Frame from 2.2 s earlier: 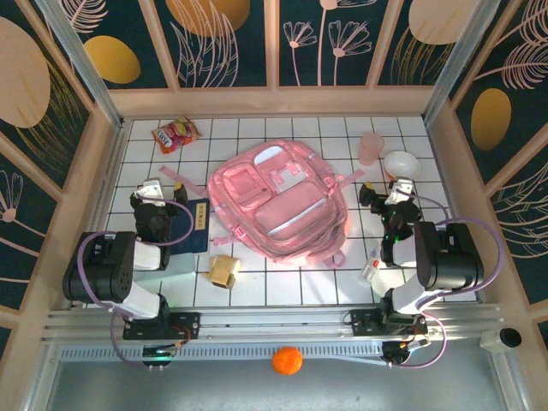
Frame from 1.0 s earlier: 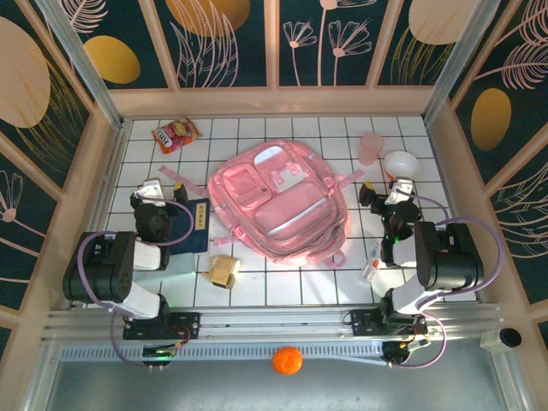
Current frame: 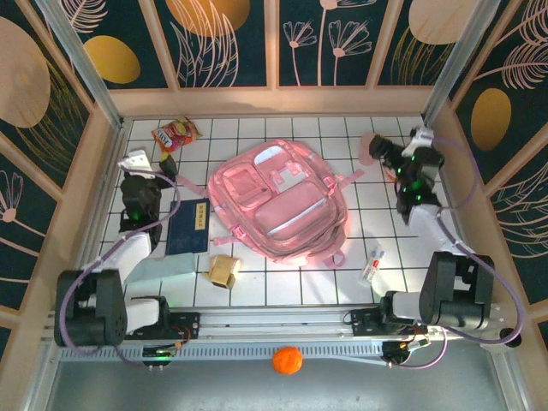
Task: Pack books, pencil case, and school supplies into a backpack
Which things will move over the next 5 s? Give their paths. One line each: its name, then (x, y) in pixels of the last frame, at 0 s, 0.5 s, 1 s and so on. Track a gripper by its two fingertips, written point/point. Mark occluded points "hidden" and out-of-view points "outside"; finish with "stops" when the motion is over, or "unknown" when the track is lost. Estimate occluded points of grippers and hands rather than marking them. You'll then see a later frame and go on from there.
pink backpack: (279, 202) (279, 202) (281, 202) (284, 200) (286, 197) (286, 195) (286, 195) (286, 194) (284, 194) (280, 192) (276, 190)
robot's left gripper: (144, 158)/(166, 153) (178, 177)/(192, 172) (222, 212)/(235, 208) (237, 211)/(244, 208) (241, 183)/(248, 180) (241, 157)/(255, 160) (279, 202)/(284, 223) (288, 203)/(288, 227) (287, 216)/(287, 216) (272, 188)/(272, 189) (265, 183)/(265, 183)
robot's right gripper: (377, 137)/(406, 143) (332, 166)/(357, 174) (309, 192)/(334, 199) (324, 203)/(339, 211) (310, 214)/(323, 223) (315, 202)/(330, 212) (334, 196)/(350, 203) (335, 201)/(350, 208) (334, 202)/(350, 210) (338, 203)/(355, 199) (344, 204)/(356, 192)

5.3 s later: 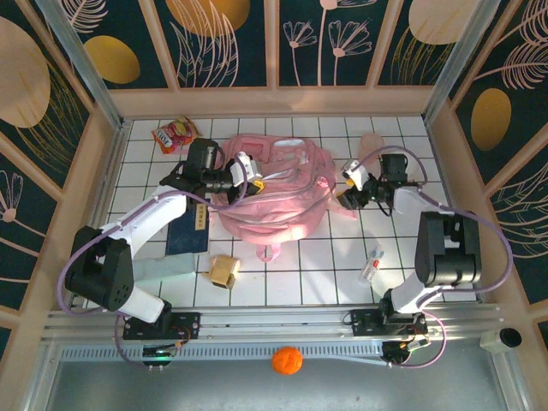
pink backpack: (274, 188) (273, 188) (273, 186) (271, 181) (268, 178) (264, 176) (264, 174) (265, 177) (267, 182) stops
robot's left gripper: (264, 182)/(264, 183) (265, 180)/(265, 181) (264, 178)/(264, 178) (261, 167)/(261, 168) (260, 167)/(261, 168) (270, 165)/(271, 166) (274, 163)/(275, 163) (274, 171)/(275, 171) (278, 178)/(279, 178) (276, 167)/(289, 188) (280, 177)/(292, 196)
robot's right gripper: (337, 195)/(346, 183) (330, 199)/(335, 187) (331, 189)/(331, 189) (331, 187)/(331, 187) (319, 193)/(320, 193) (310, 200)/(310, 200) (302, 199)/(302, 199) (326, 188)/(338, 191) (310, 185)/(318, 195) (307, 188)/(307, 188) (306, 189)/(306, 189)

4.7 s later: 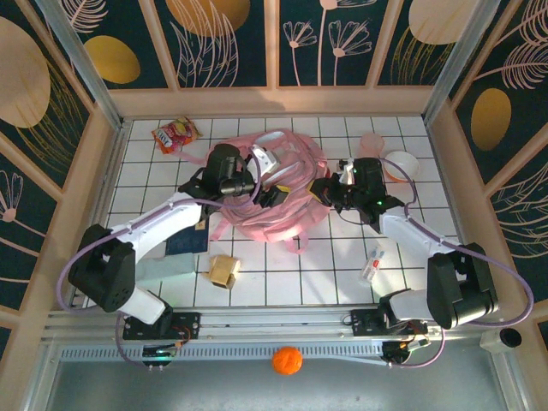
pink backpack: (268, 185) (268, 185) (268, 186) (268, 188) (269, 188) (269, 187) (266, 184) (268, 178) (275, 171) (274, 174) (271, 175)
robot's left gripper: (276, 167)/(290, 190) (286, 186)/(289, 191) (281, 183)/(282, 183) (282, 186)/(282, 186) (284, 181)/(284, 181) (284, 178)/(284, 178) (280, 166)/(280, 166) (286, 158)/(286, 158) (290, 129)/(290, 129) (293, 84)/(293, 84) (266, 133)/(288, 134)
robot's right gripper: (307, 188)/(307, 188) (306, 188)/(306, 188) (321, 181)/(330, 183) (314, 206)/(323, 196) (308, 215)/(315, 209) (309, 216)/(309, 215) (309, 203)/(309, 203) (299, 201)/(299, 201) (292, 203)/(292, 203) (280, 210)/(280, 210) (279, 207)/(279, 207)

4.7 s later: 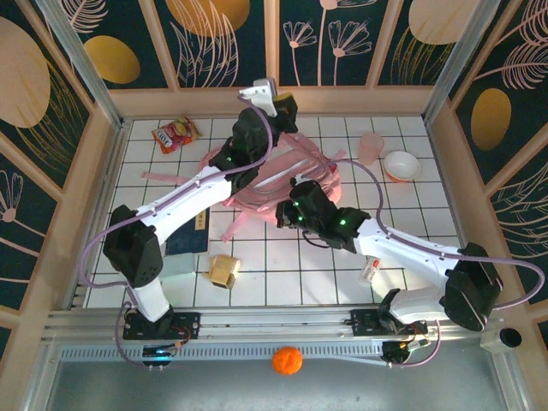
pink backpack: (271, 177) (271, 174) (272, 172) (281, 170) (285, 168) (282, 170) (278, 170) (268, 172) (261, 172) stops
robot's left gripper: (290, 96)/(292, 95) (247, 159)/(269, 171) (255, 185)/(262, 212) (272, 192)/(272, 193) (274, 182)/(274, 182) (273, 185)/(273, 185) (270, 188)/(270, 188) (242, 181)/(254, 190) (236, 212)/(249, 218) (249, 204)/(262, 210) (260, 199)/(261, 199)
robot's right gripper: (278, 209)/(278, 209) (283, 206)/(284, 206) (287, 209)/(287, 209) (283, 206)/(283, 206) (266, 204)/(275, 204) (300, 177)/(314, 188) (294, 173)/(299, 179) (285, 177)/(286, 177) (278, 167)/(278, 167) (275, 167)/(276, 167) (273, 165)/(273, 165)

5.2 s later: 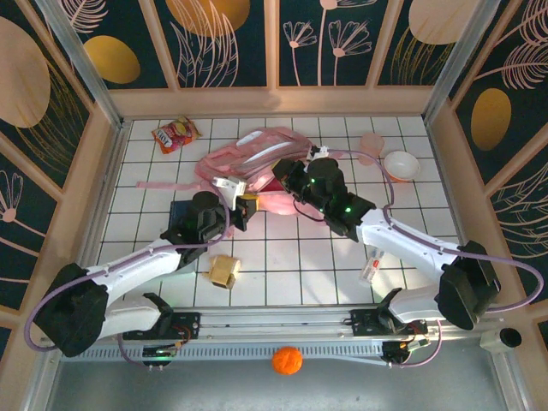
pink backpack: (260, 171) (269, 181) (278, 185) (282, 182) (283, 180) (282, 178) (281, 178) (279, 178) stops
robot's left gripper: (257, 198)/(258, 198) (229, 196)/(229, 196) (226, 171)/(234, 171) (211, 167)/(232, 163) (208, 194)/(226, 183) (211, 201)/(226, 188) (223, 207)/(236, 195) (235, 209)/(244, 200) (221, 199)/(235, 189) (174, 202)/(189, 190) (153, 220)/(171, 203)
robot's right gripper: (273, 165)/(273, 165) (276, 158)/(276, 158) (281, 153)/(281, 153) (283, 160)/(283, 160) (274, 165)/(274, 165) (266, 188)/(273, 195) (285, 186)/(301, 195) (302, 205)/(316, 210) (285, 185)/(299, 189) (237, 191)/(249, 195) (210, 210)/(222, 212)

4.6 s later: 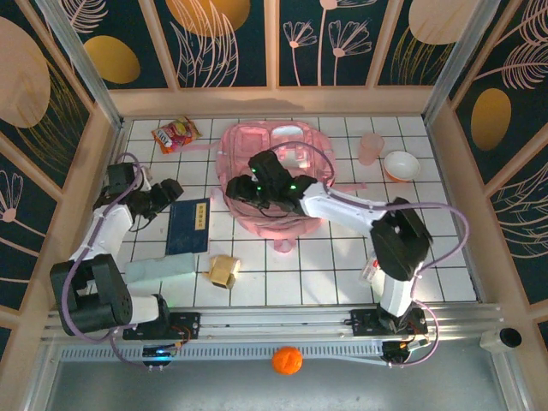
dark blue book: (188, 227) (188, 227) (188, 227) (194, 225) (196, 224) (198, 223) (200, 220) (202, 218) (204, 217) (204, 216) (198, 218)
robot's left gripper: (166, 204)/(181, 190) (155, 223)/(173, 206) (160, 233)/(176, 219) (175, 233)/(186, 221) (173, 234)/(183, 222) (180, 232)/(190, 223) (181, 219)/(189, 210) (183, 219)/(191, 211) (185, 221)/(192, 214) (190, 214)/(193, 211) (193, 200)/(193, 200)
robot's right gripper: (227, 192)/(239, 196) (209, 213)/(221, 215) (204, 218)/(214, 220) (208, 220)/(217, 221) (211, 221)/(221, 222) (218, 225)/(219, 225) (220, 223)/(220, 223) (221, 222)/(221, 222) (222, 222)/(222, 222) (223, 221)/(223, 221) (219, 208)/(227, 209)

